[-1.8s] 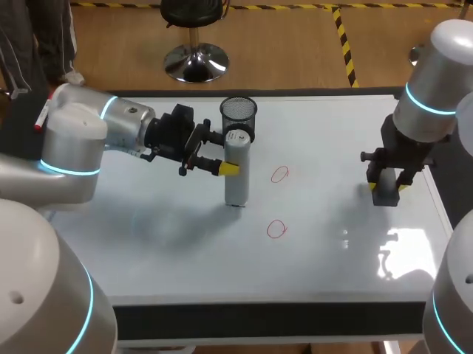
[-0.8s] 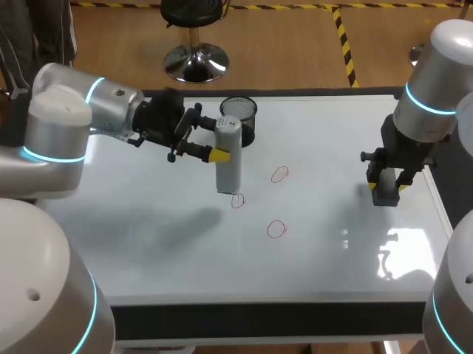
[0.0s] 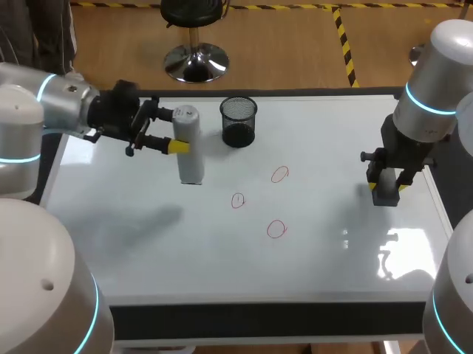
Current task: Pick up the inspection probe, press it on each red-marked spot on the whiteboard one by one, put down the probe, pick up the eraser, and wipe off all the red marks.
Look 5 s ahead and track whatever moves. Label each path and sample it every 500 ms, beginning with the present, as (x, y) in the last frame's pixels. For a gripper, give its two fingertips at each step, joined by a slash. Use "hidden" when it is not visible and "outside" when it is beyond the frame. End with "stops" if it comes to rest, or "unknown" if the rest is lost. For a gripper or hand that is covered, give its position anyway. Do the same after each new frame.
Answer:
silver inspection probe: (189, 145) (168, 151) (146, 152) (133, 153) (119, 155) (106, 156) stops
dark whiteboard eraser: (385, 187) (385, 187) (385, 187) (385, 187) (385, 187) (385, 187) (384, 190) (375, 196) (354, 200) (322, 202) (294, 204)
robot's left gripper: (195, 125)/(189, 143) (175, 132)/(169, 150) (151, 132)/(144, 150) (123, 135)/(117, 154) (110, 135)/(105, 155) stops
robot's right gripper: (372, 189)/(392, 190) (372, 189)/(392, 190) (372, 189)/(392, 190) (372, 189)/(392, 190) (372, 189)/(392, 190) (372, 189)/(392, 190) (372, 193)/(392, 194) (363, 197)/(384, 200) (342, 201)/(363, 204) (311, 203)/(332, 207) (280, 207)/(301, 209)

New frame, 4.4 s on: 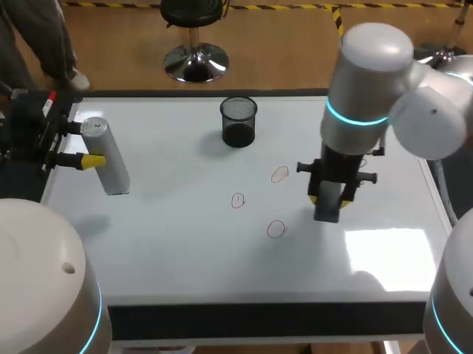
dark whiteboard eraser: (328, 201) (299, 203) (271, 206) (246, 208) (228, 209) (224, 206) (220, 203) (223, 200) (230, 199) (237, 197) (232, 198)
robot's right gripper: (316, 203)/(338, 206) (285, 206)/(307, 208) (259, 207)/(280, 208) (234, 211)/(255, 210) (215, 212)/(236, 210) (207, 212)/(227, 209) (205, 207)/(225, 205) (219, 206)/(239, 205) (238, 203)/(257, 202) (226, 201)/(246, 200) (209, 205)/(228, 204)

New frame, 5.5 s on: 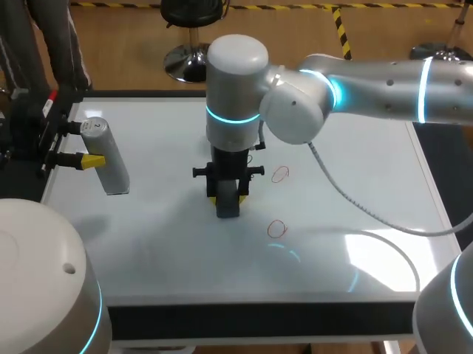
silver inspection probe: (106, 156) (106, 156) (106, 156) (106, 156) (106, 156) (106, 156) (106, 156) (106, 156) (106, 157) (110, 159) (128, 166)
dark whiteboard eraser: (227, 198) (239, 196) (251, 193) (271, 195) (299, 202) (328, 209) (345, 211) (356, 211) stops
robot's left gripper: (110, 135)/(105, 155) (110, 135)/(105, 155) (110, 135)/(105, 155) (110, 135)/(105, 155) (110, 135)/(105, 155) (110, 135)/(105, 155) (110, 135)/(105, 155) (110, 135)/(105, 155) (110, 135)/(105, 155) (113, 138)/(107, 158) (125, 146)/(120, 166)
robot's right gripper: (218, 203)/(238, 203) (233, 200)/(252, 200) (239, 198)/(258, 197) (257, 199)/(277, 198) (287, 206)/(308, 206) (315, 212)/(337, 211) (335, 215)/(356, 214) (341, 214)/(362, 212) stops

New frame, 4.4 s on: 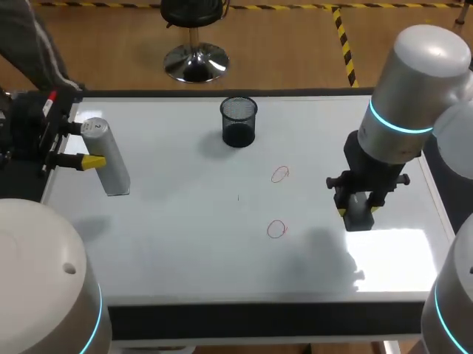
silver inspection probe: (106, 157) (124, 165) (142, 172) (162, 180) (186, 187) (210, 195) (236, 199) (252, 198) (265, 194) (274, 194) (277, 195)
robot's left gripper: (111, 136)/(105, 156) (121, 144)/(116, 165) (143, 153)/(139, 174) (166, 160)/(161, 182) (193, 171)/(188, 193) (218, 174)/(213, 196) (246, 179)/(241, 200) (261, 178)/(257, 199) (274, 173)/(270, 193) (284, 175)/(279, 195) (289, 178)/(284, 196)

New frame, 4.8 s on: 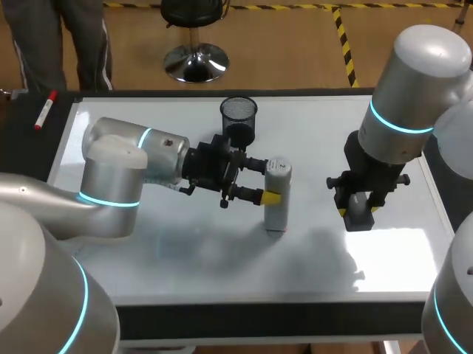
silver inspection probe: (277, 195) (278, 196) (278, 197) (279, 198) (278, 198) (278, 198) (278, 197) (280, 192) (283, 185) (274, 178) (258, 172)
robot's left gripper: (287, 176)/(282, 195) (290, 179)/(286, 197) (288, 181)/(284, 199) (287, 181)/(283, 199) (287, 181)/(283, 199) (287, 181)/(283, 199) (286, 180)/(282, 199) (290, 173)/(285, 192) (295, 165)/(289, 184) (287, 159)/(282, 178) (269, 152)/(264, 172)

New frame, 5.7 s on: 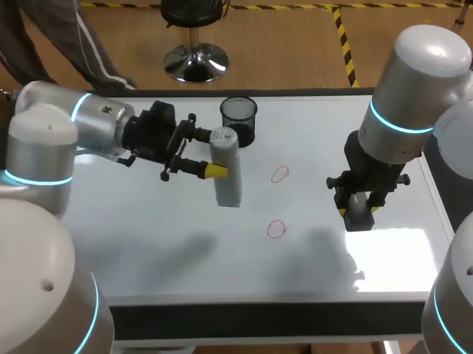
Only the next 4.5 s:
silver inspection probe: (226, 167) (197, 173) (180, 176) stops
dark whiteboard eraser: (358, 212) (358, 212) (358, 212) (358, 212) (356, 213) (350, 218) (344, 224) (330, 227) (306, 228) (282, 235)
robot's left gripper: (236, 148)/(229, 168) (204, 152)/(197, 173) (186, 155)/(180, 176) stops
robot's right gripper: (342, 214)/(363, 213) (342, 214)/(363, 213) (342, 214)/(363, 213) (342, 214)/(363, 213) (342, 214)/(363, 213) (342, 214)/(363, 213) (334, 220)/(356, 220) (316, 228)/(338, 227) (289, 226)/(312, 225) (267, 233)/(289, 231)

